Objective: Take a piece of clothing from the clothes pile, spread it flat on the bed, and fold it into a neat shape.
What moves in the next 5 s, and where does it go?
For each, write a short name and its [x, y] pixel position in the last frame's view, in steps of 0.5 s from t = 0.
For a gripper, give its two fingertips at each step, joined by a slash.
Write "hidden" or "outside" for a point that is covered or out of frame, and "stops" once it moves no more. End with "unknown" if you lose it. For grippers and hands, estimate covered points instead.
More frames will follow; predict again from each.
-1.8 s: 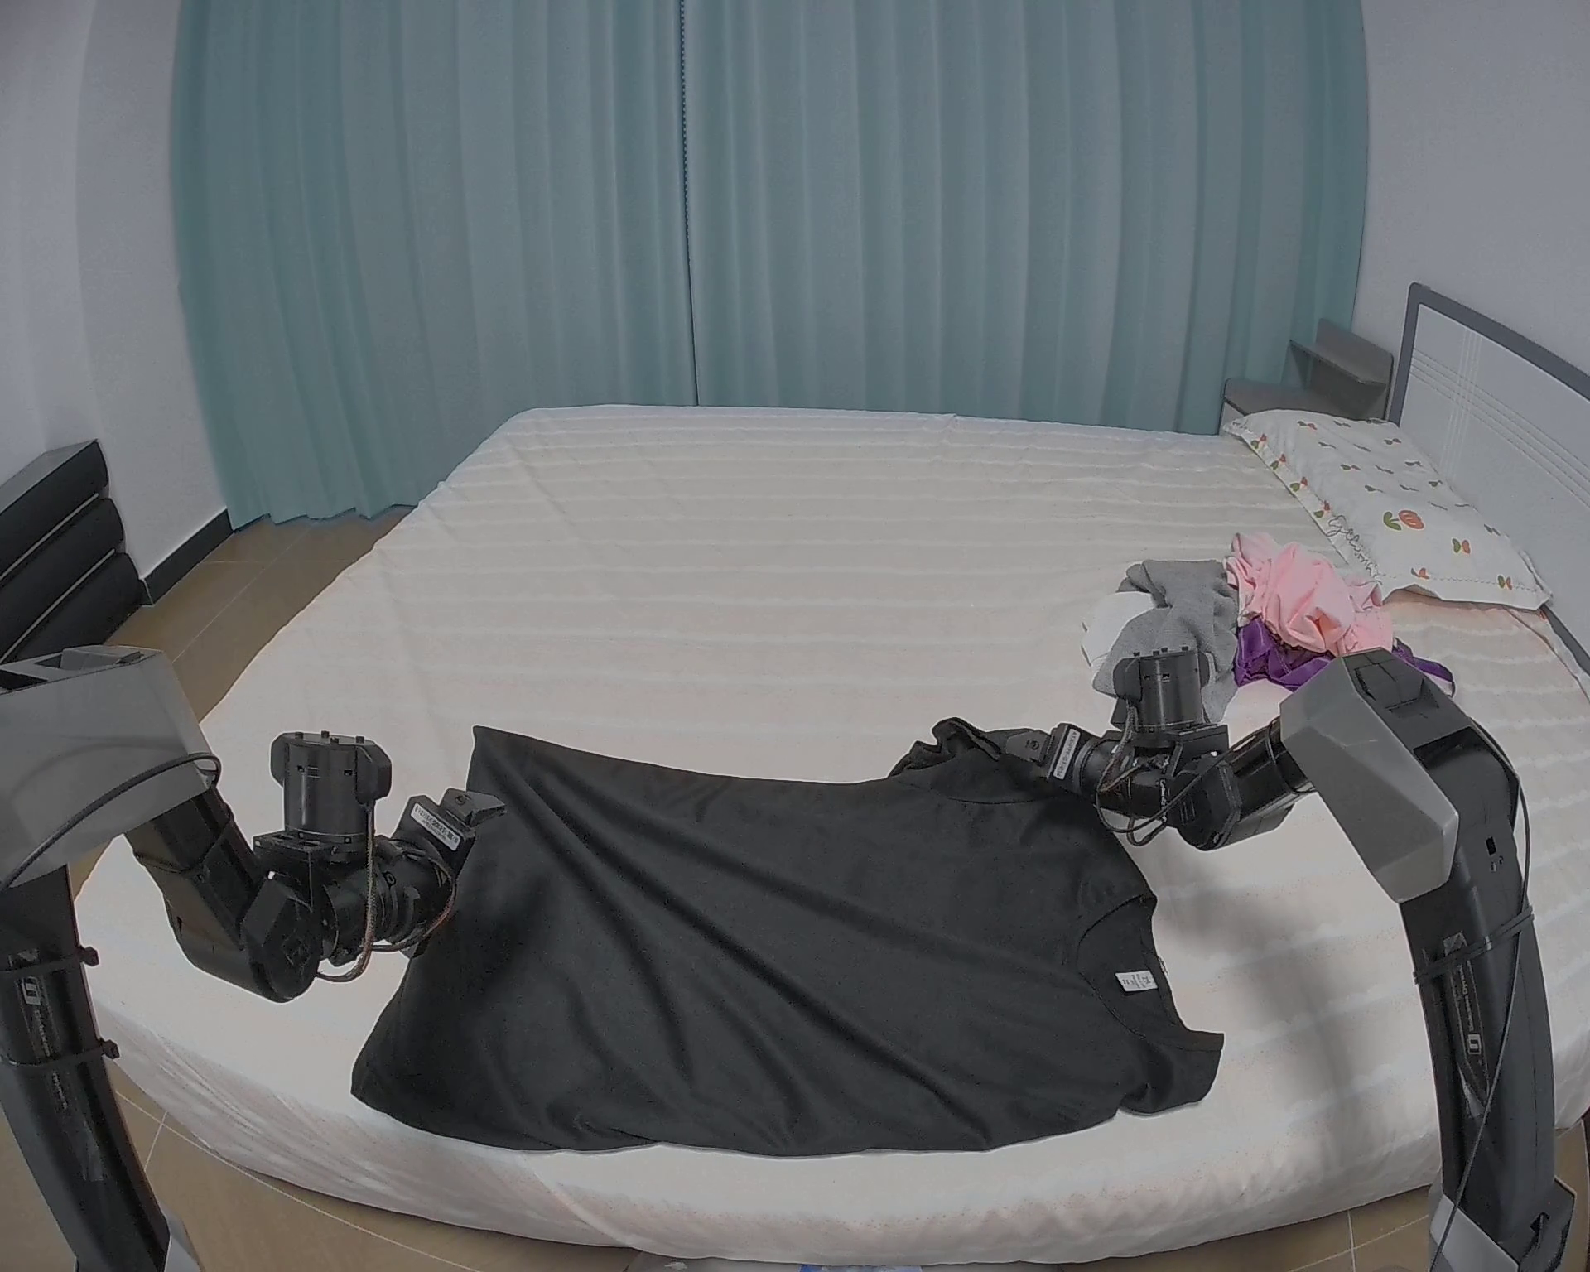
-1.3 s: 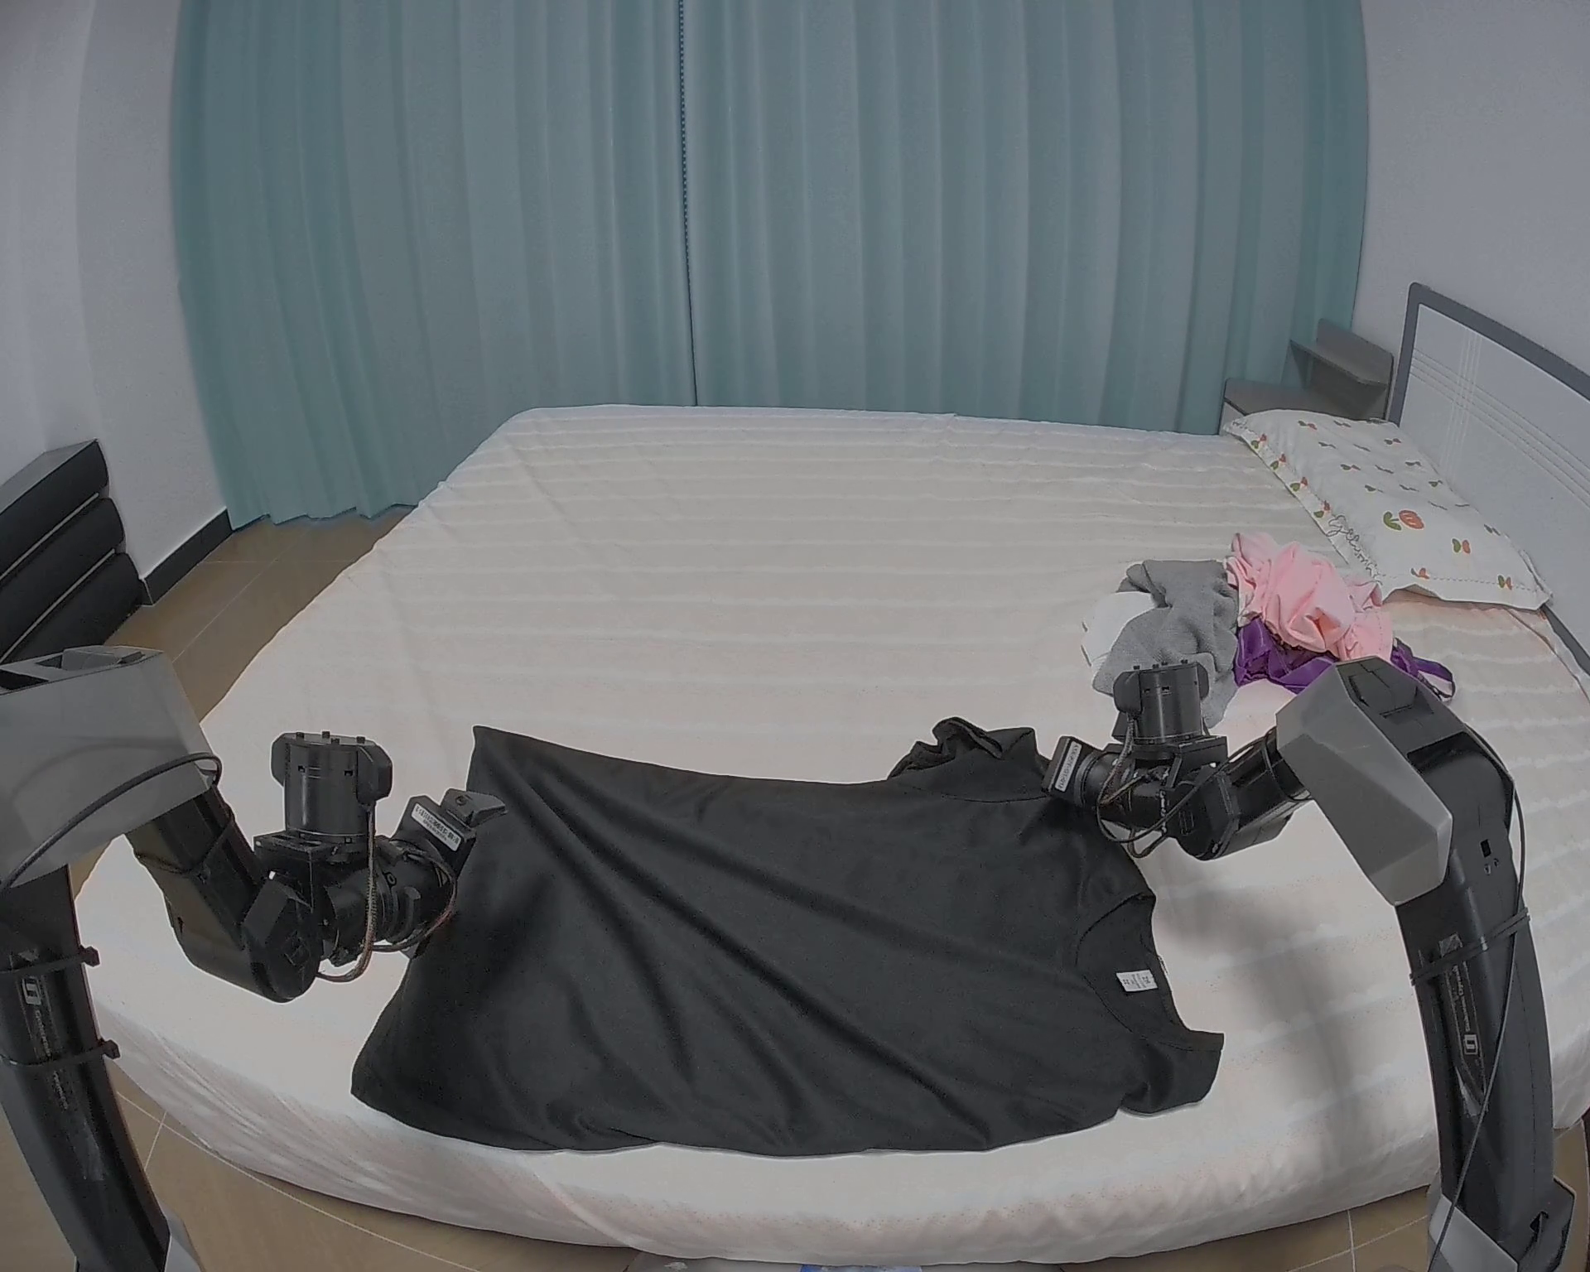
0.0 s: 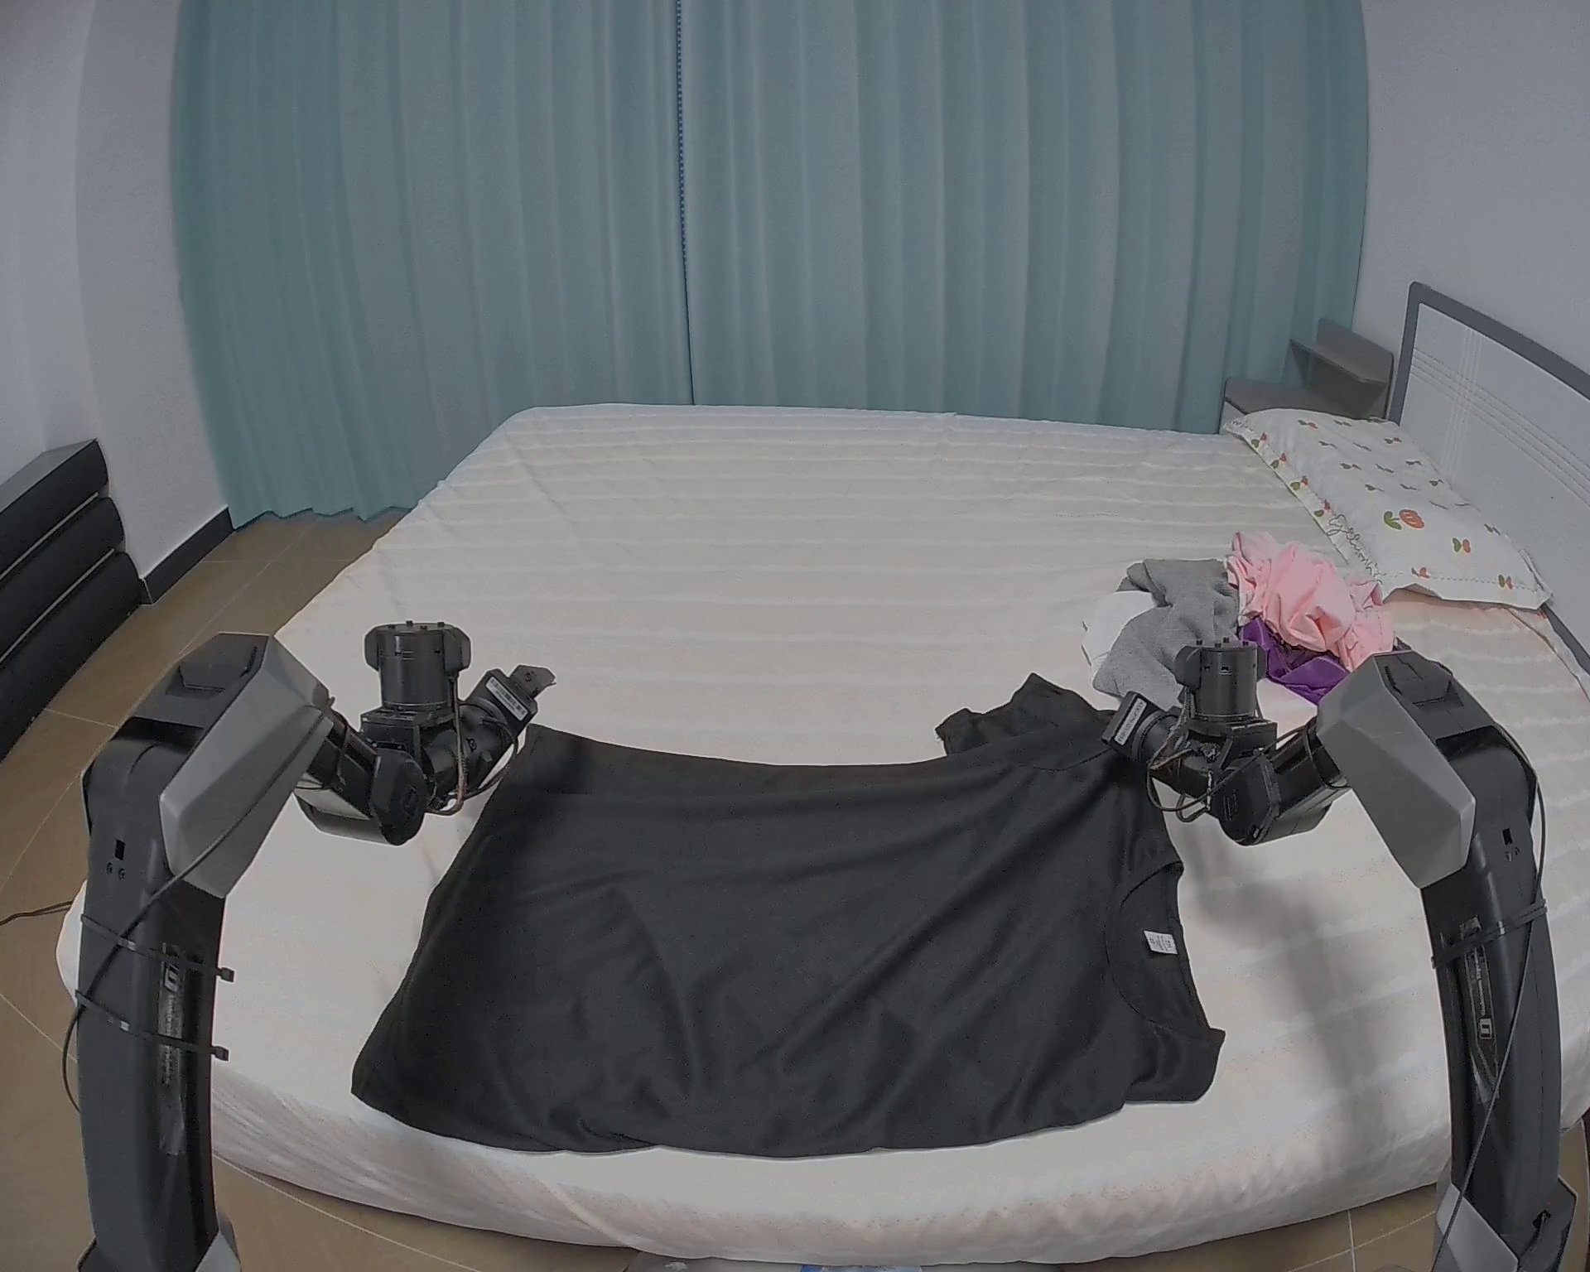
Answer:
black T-shirt: [800, 939] [800, 939] [796, 918] [791, 895] [789, 890] [795, 904] [795, 904] [795, 904] [794, 899] [792, 873] [790, 857]
robot's left gripper: [491, 750]/[548, 679] [508, 769]/[562, 707] [511, 736]/[514, 732] [463, 690]/[466, 686] [462, 708]/[465, 704] [441, 757]/[494, 691] [414, 767]/[472, 693] [363, 890]/[425, 807] [370, 975]/[431, 889] [379, 990]/[441, 905] [390, 993]/[452, 906]
robot's right gripper: [1124, 728]/[1129, 731] [1113, 737]/[1118, 740] [1116, 708]/[1121, 711] [1122, 655]/[1126, 658] [1106, 665]/[1110, 668] [1074, 685]/[1138, 730] [1104, 723]/[1171, 772] [1150, 838]/[1217, 892] [1167, 920]/[1230, 974] [1163, 936]/[1227, 987] [1163, 936]/[1227, 987]

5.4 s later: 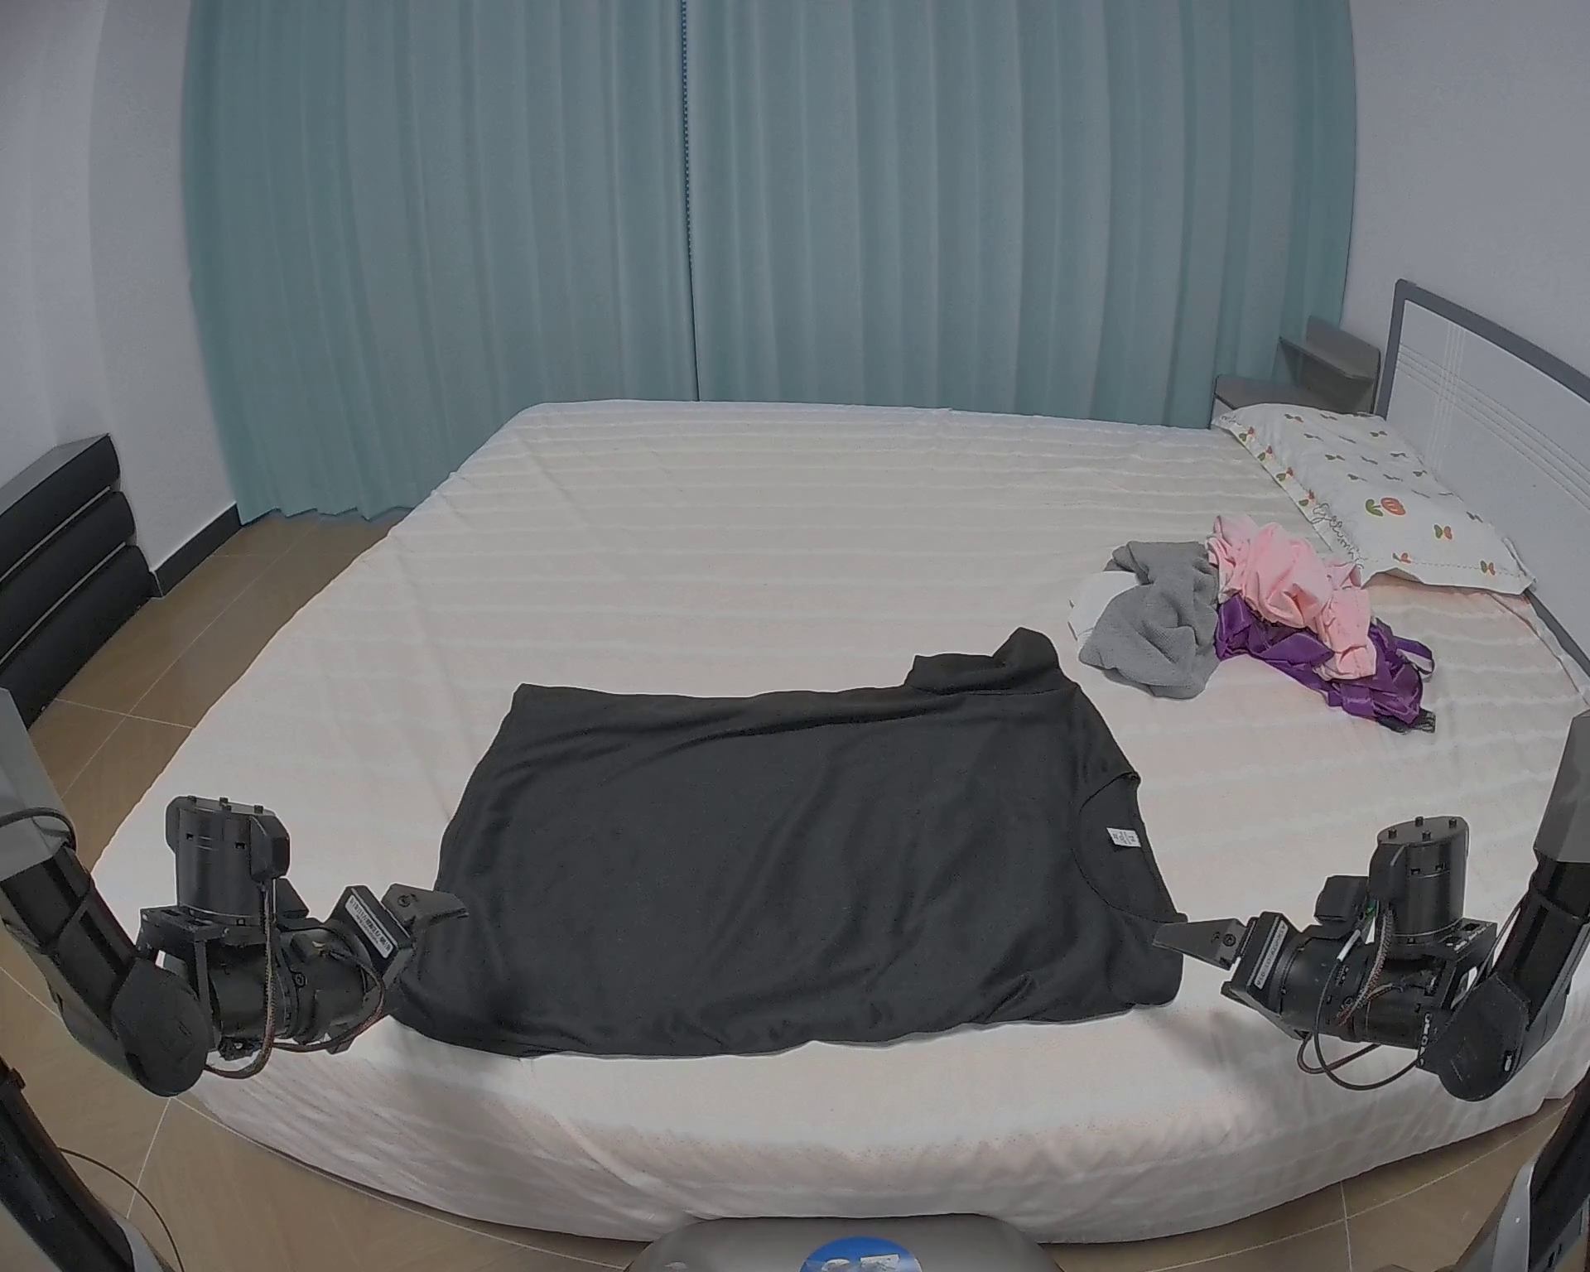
black T-shirt: [790, 857] [765, 857] [759, 861] [753, 865] [750, 867] [749, 867] [747, 867] [746, 867] [744, 864] [739, 849] [733, 835]
robot's left gripper: [398, 994]/[458, 906] [406, 996]/[467, 907] [370, 1004]/[445, 932] [325, 1029]/[405, 968] [321, 1034]/[375, 994] [322, 1024]/[327, 1021] [312, 1030]/[317, 1028] [319, 1024]/[324, 1021] [321, 1014]/[326, 1011] [325, 980]/[330, 977] [341, 988]/[346, 985]
robot's right gripper: [1162, 936]/[1227, 987] [1161, 937]/[1225, 988] [1161, 938]/[1225, 988] [1160, 939]/[1225, 990] [1160, 940]/[1224, 991] [1160, 940]/[1225, 990] [1118, 982]/[1190, 1024] [1063, 981]/[1136, 1017] [1094, 946]/[1098, 948] [1063, 836]/[1067, 839] [1021, 774]/[1028, 780]

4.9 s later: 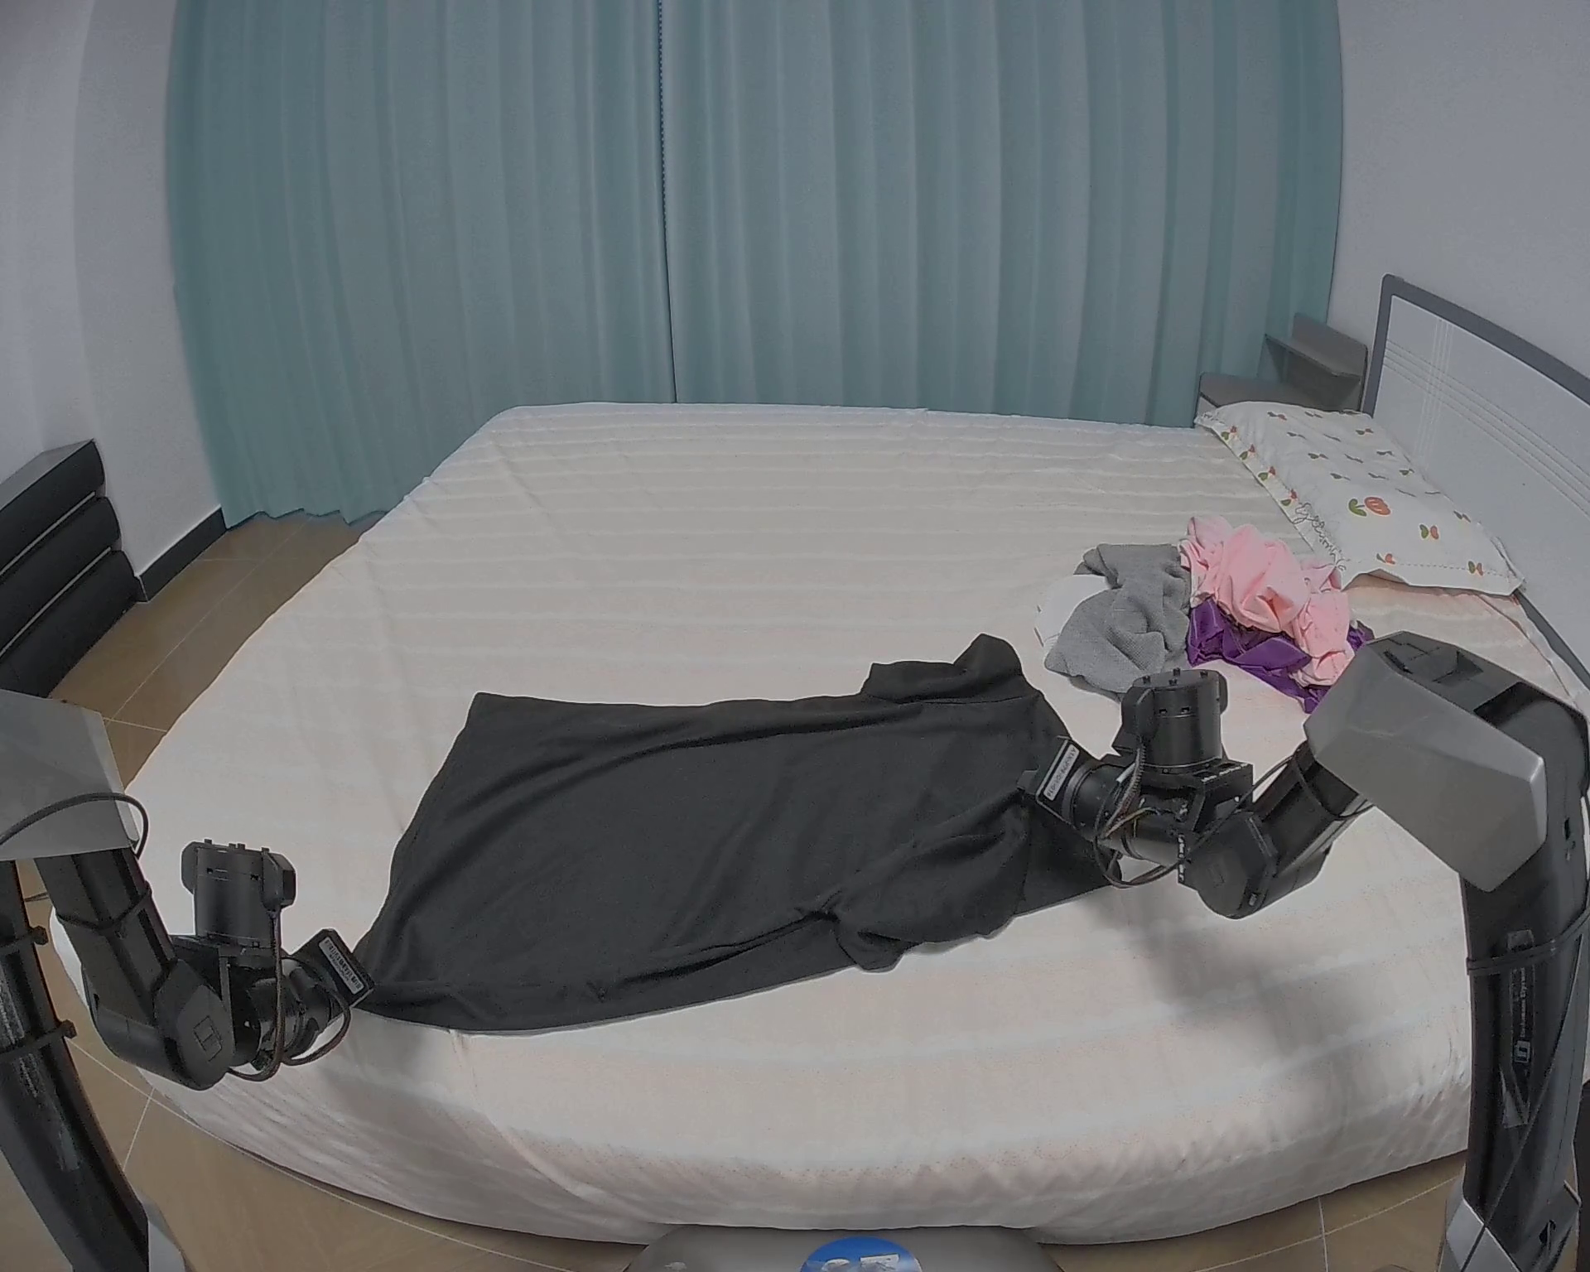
black T-shirt: [733, 835] [733, 835] [733, 835] [734, 836] [735, 837] [738, 842] [755, 865] [776, 892] [778, 909] stops
robot's left gripper: [339, 986]/[343, 982] [345, 995]/[349, 992] [345, 997]/[349, 994] [345, 999]/[350, 996] [347, 1000]/[351, 997] [349, 1004]/[354, 1001] [342, 1009]/[347, 1006] [343, 1034]/[348, 1031] [343, 1042]/[349, 1040] stops
robot's right gripper: [1027, 782]/[1031, 785] [987, 746]/[1057, 802] [995, 828]/[1067, 888] [941, 874]/[1017, 928] [985, 911]/[989, 914] [1023, 910]/[1027, 913] [1115, 977]/[1119, 980] [1178, 1084]/[1182, 1085] [1122, 1097]/[1213, 1106] [1075, 1037]/[1163, 1064] [1103, 1076]/[1127, 1083]

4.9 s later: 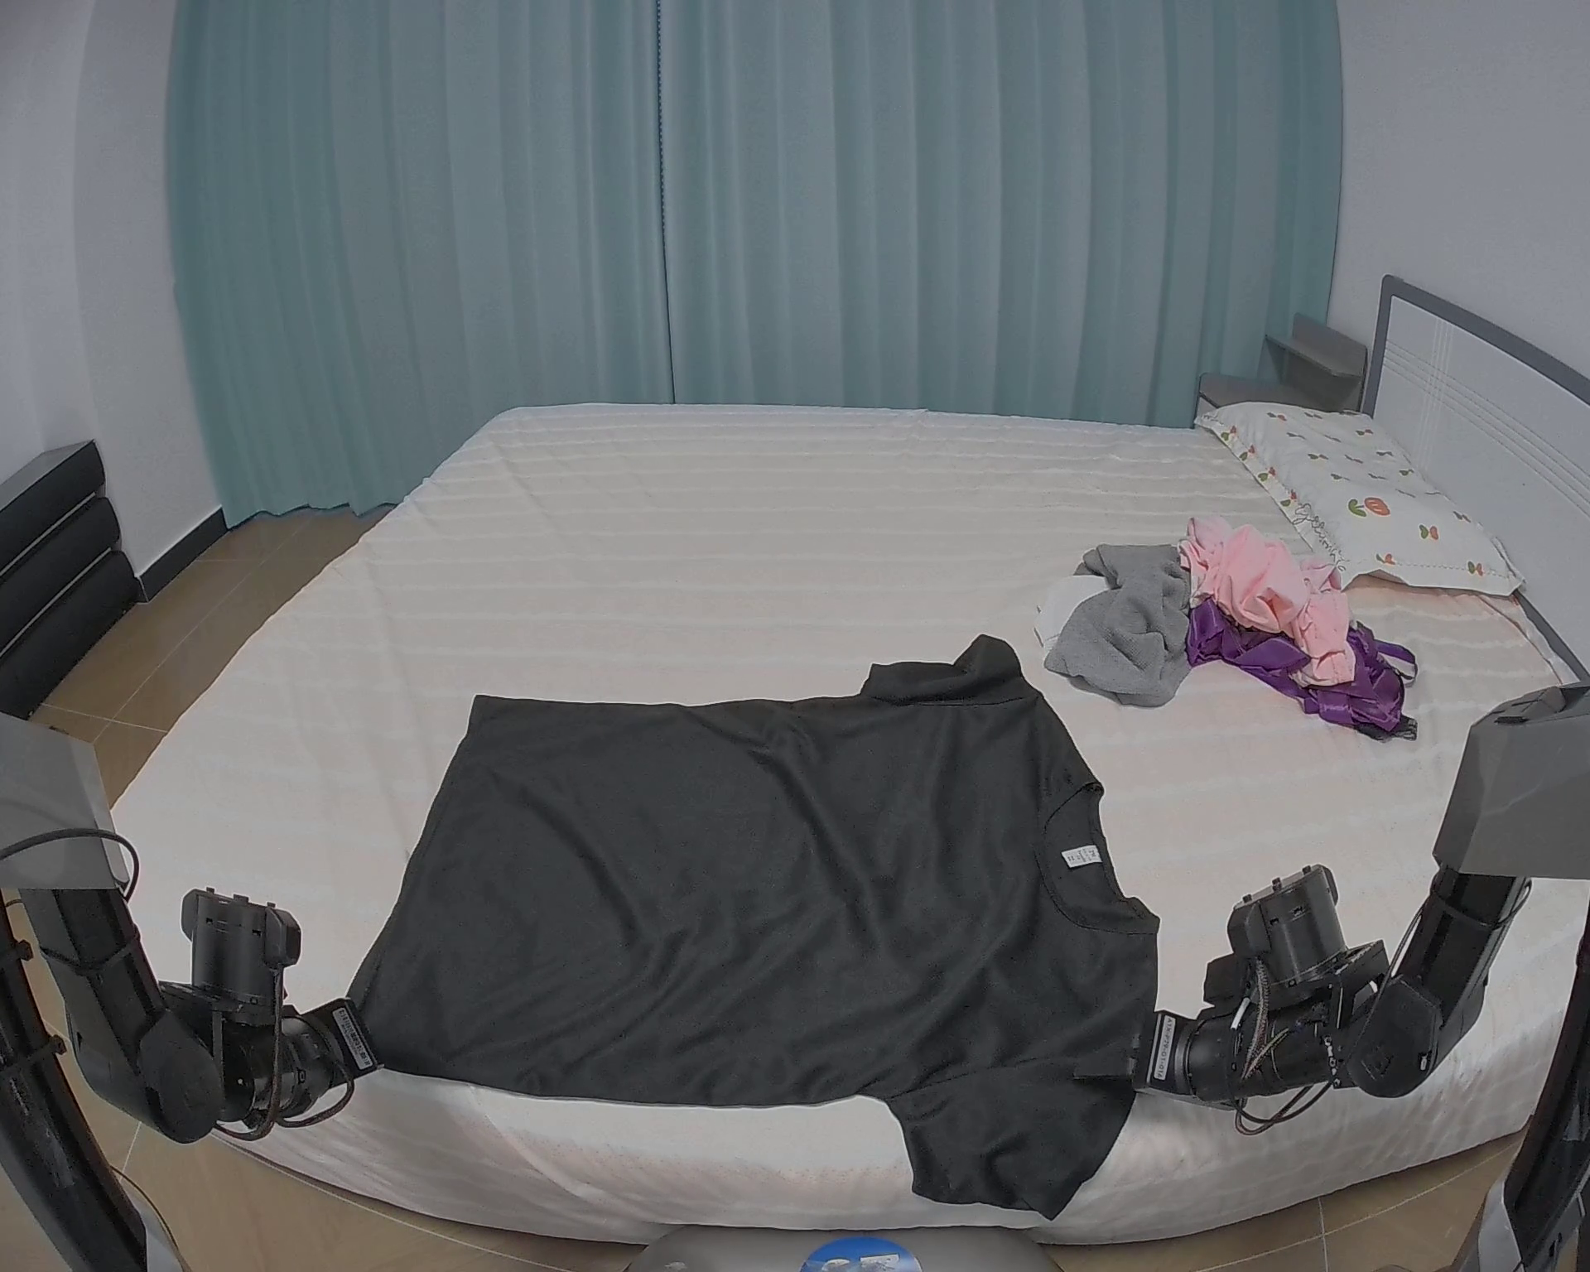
black T-shirt: [778, 909] [783, 912] [784, 917] [785, 922] [785, 922] [785, 922] [810, 924] [844, 944] [859, 963] stops
robot's left gripper: [345, 1046]/[350, 1044] [344, 1053]/[349, 1051] [341, 1076]/[347, 1075] [344, 1071]/[355, 1068] [294, 1048]/[391, 1016] [299, 1008]/[388, 962] [299, 1005]/[388, 958] [325, 1011]/[418, 966] [338, 1021]/[431, 977] [346, 991]/[438, 941] [417, 827]/[503, 767]
robot's right gripper: [1080, 1068]/[1140, 1085] [1150, 1083]/[1154, 1084] [1183, 1105]/[1187, 1106] [1157, 1097]/[1188, 1100] [1118, 1026]/[1202, 1050] [1123, 1041]/[1208, 1064] [1125, 1047]/[1209, 1068] [1125, 1041]/[1208, 1064] [1124, 1043]/[1208, 1065] [1121, 1015]/[1202, 1044] [1118, 992]/[1194, 1030]

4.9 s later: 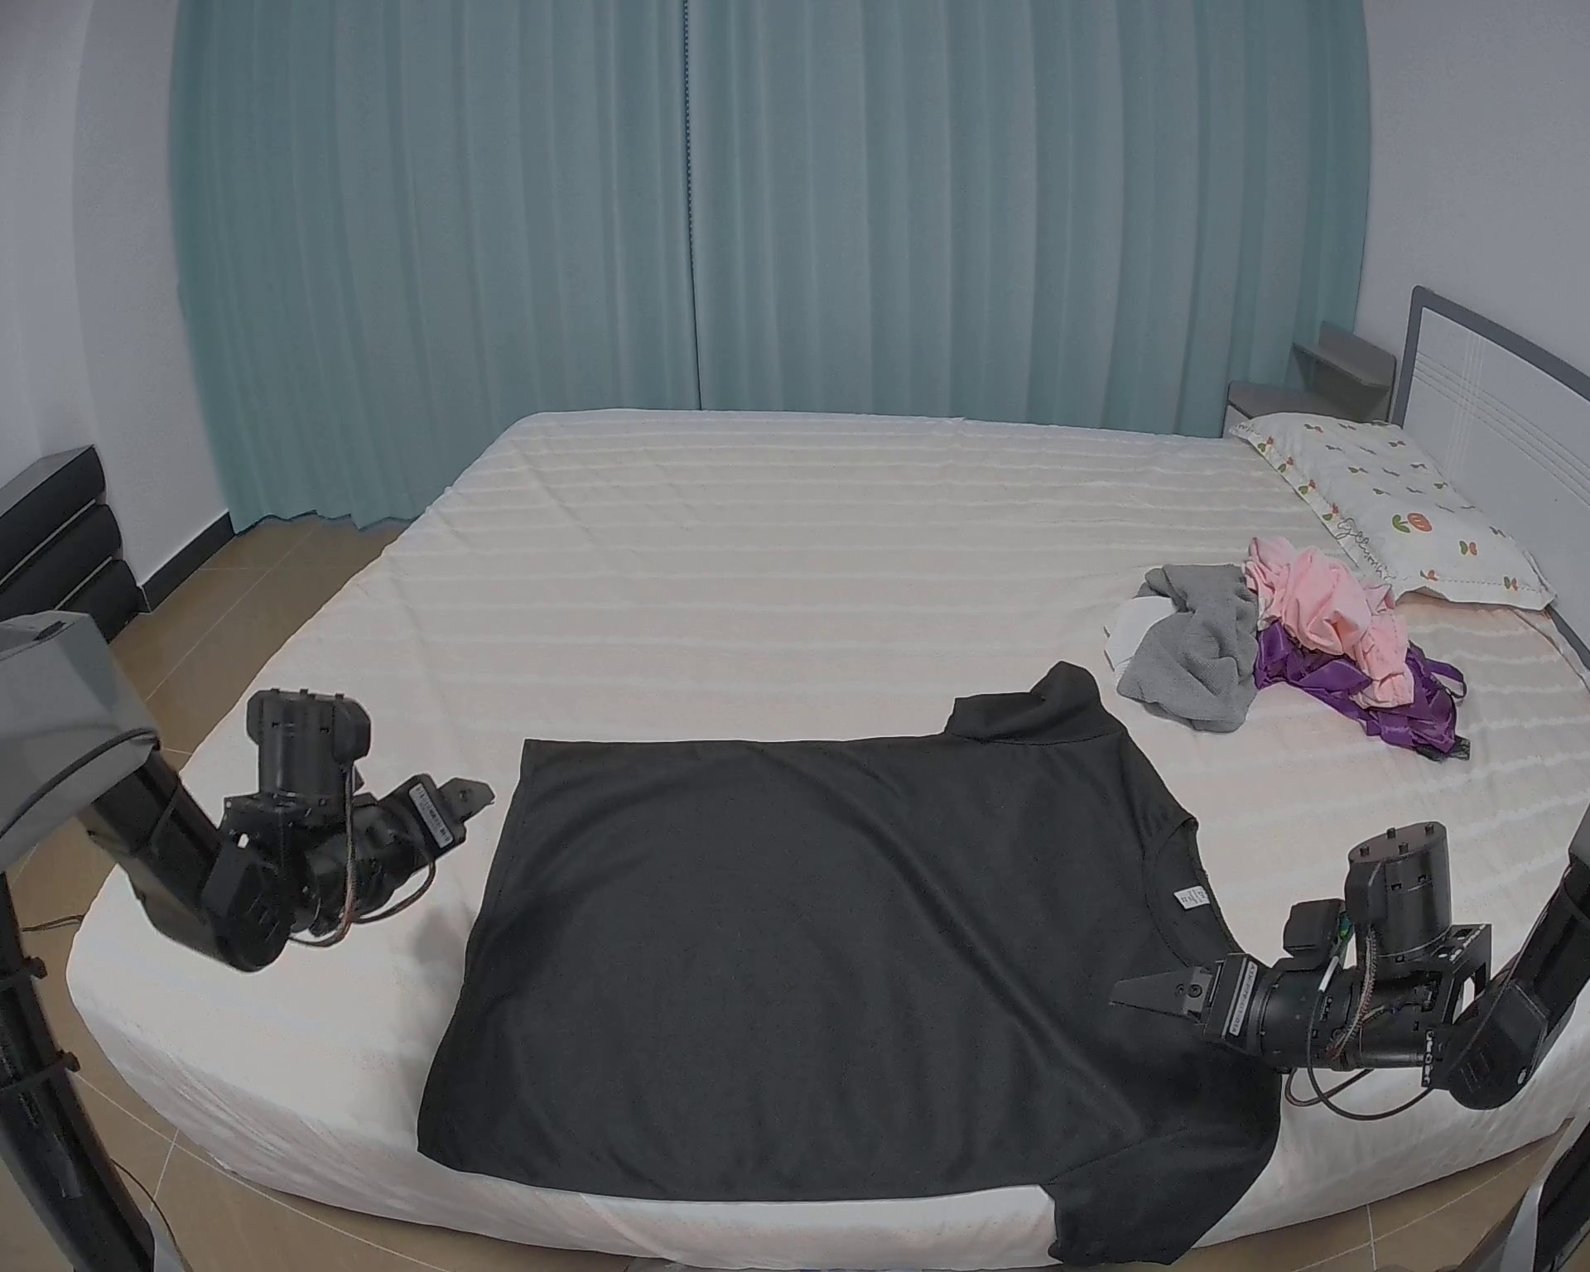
black T-shirt: [860, 971] [860, 971] [860, 971] [860, 971] [860, 969] [860, 966] [860, 964] [860, 962] [860, 962] [862, 953] [864, 928]
robot's left gripper: [398, 852]/[486, 792] [484, 785]/[559, 721] [527, 775]/[599, 714] [515, 746]/[589, 692] [535, 732]/[548, 723] [511, 691]/[515, 688] [504, 681]/[508, 678] [506, 685]/[510, 682] [508, 688]/[512, 685] [508, 687]/[512, 683] [505, 671]/[509, 668]
robot's right gripper: [1118, 994]/[1195, 1031] [1117, 994]/[1192, 1032] [1114, 1003]/[1191, 1041] [1111, 1008]/[1188, 1046] [1105, 987]/[1182, 1026] [1071, 801]/[1142, 854] [1054, 686]/[1121, 743] [1097, 687]/[1157, 740] [1097, 702]/[1150, 748] [1140, 698]/[1143, 700] [1165, 643]/[1168, 646]

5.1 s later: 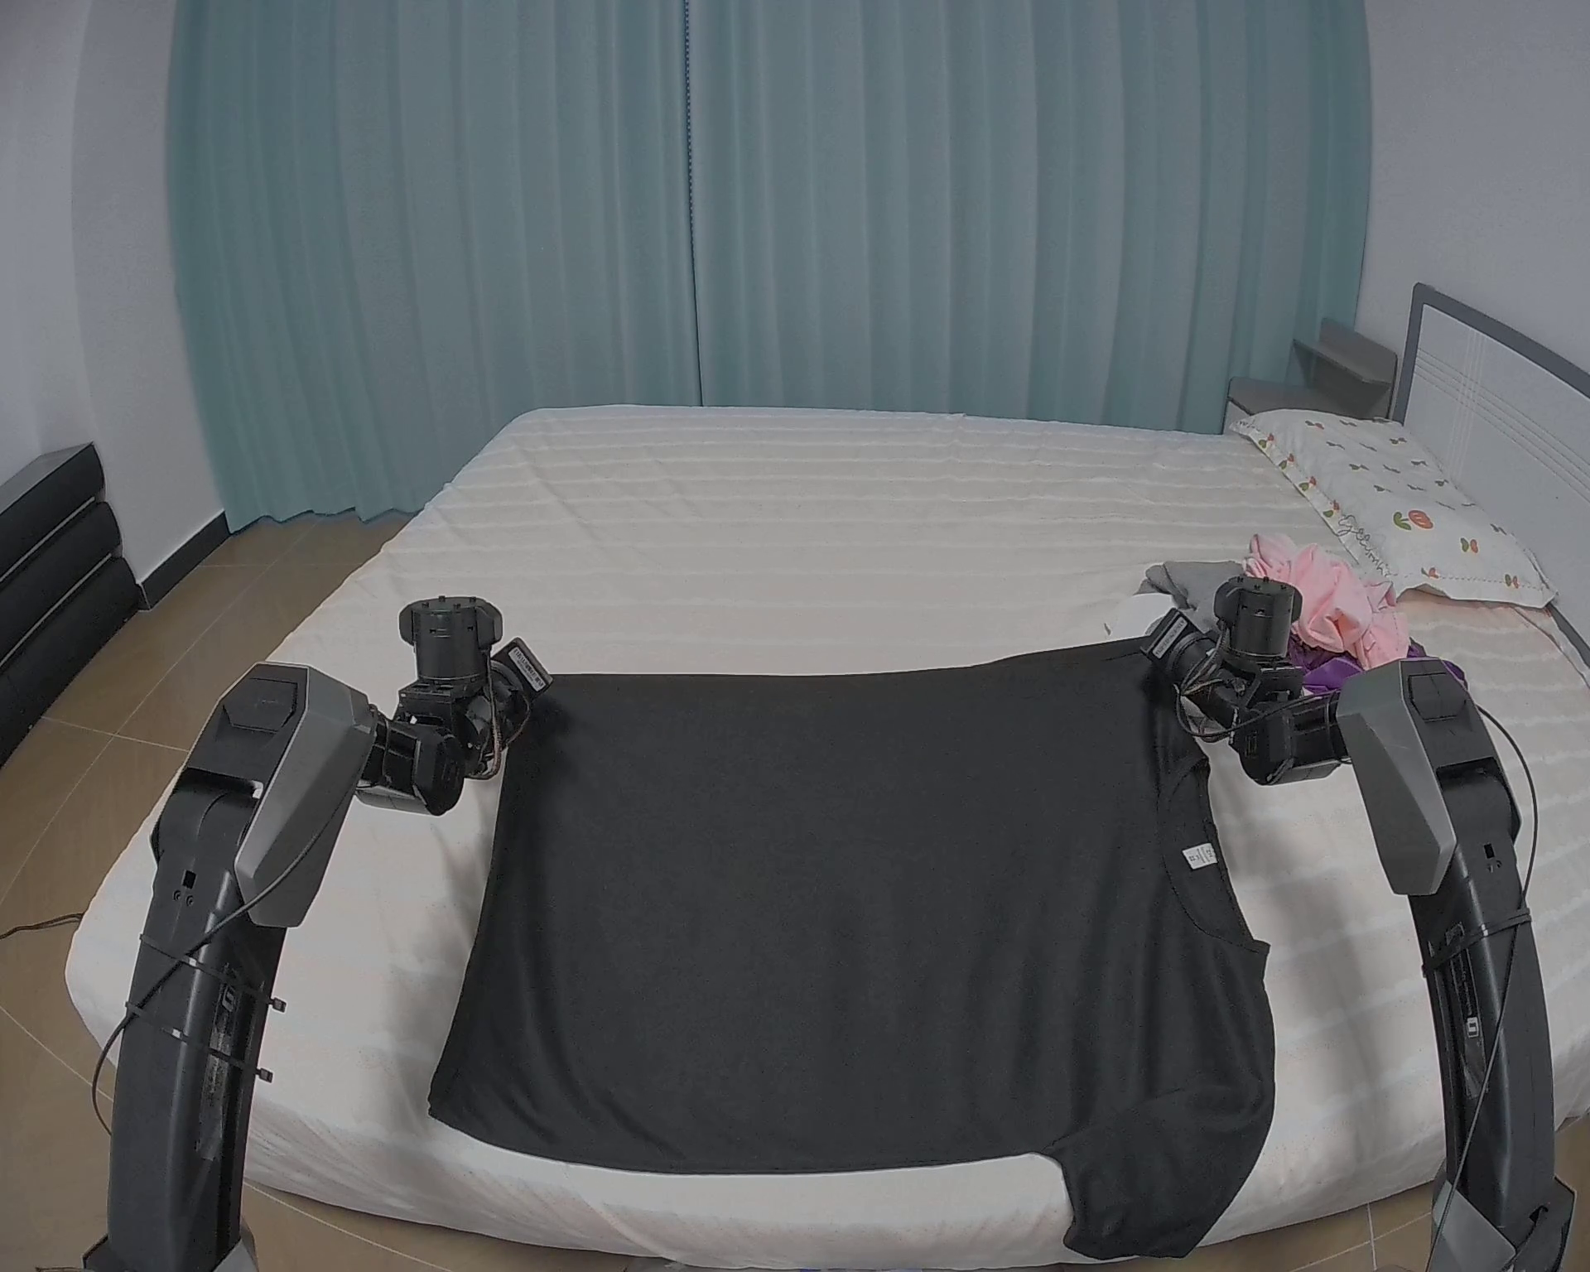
black T-shirt: [864, 922] [864, 934] [864, 941] [864, 944] [864, 944] [862, 902] [849, 903] [835, 904] stops
robot's left gripper: [505, 673]/[509, 670] [510, 686]/[514, 683] [482, 721]/[552, 668] [461, 746]/[533, 687] [425, 856]/[505, 789] [421, 1022]/[500, 950] [435, 1018]/[509, 938] [447, 1040]/[514, 958] [431, 1079]/[504, 1011] [437, 1090]/[513, 1025] [438, 1084]/[519, 1022]
robot's right gripper: [1163, 640]/[1166, 643] [1149, 678]/[1152, 681] [1119, 662]/[1175, 715] [1143, 705]/[1201, 762] [1146, 837]/[1208, 894] [1156, 965]/[1218, 1018] [1150, 975]/[1213, 1025] [1148, 984]/[1211, 1033] [1141, 998]/[1206, 1045] stops

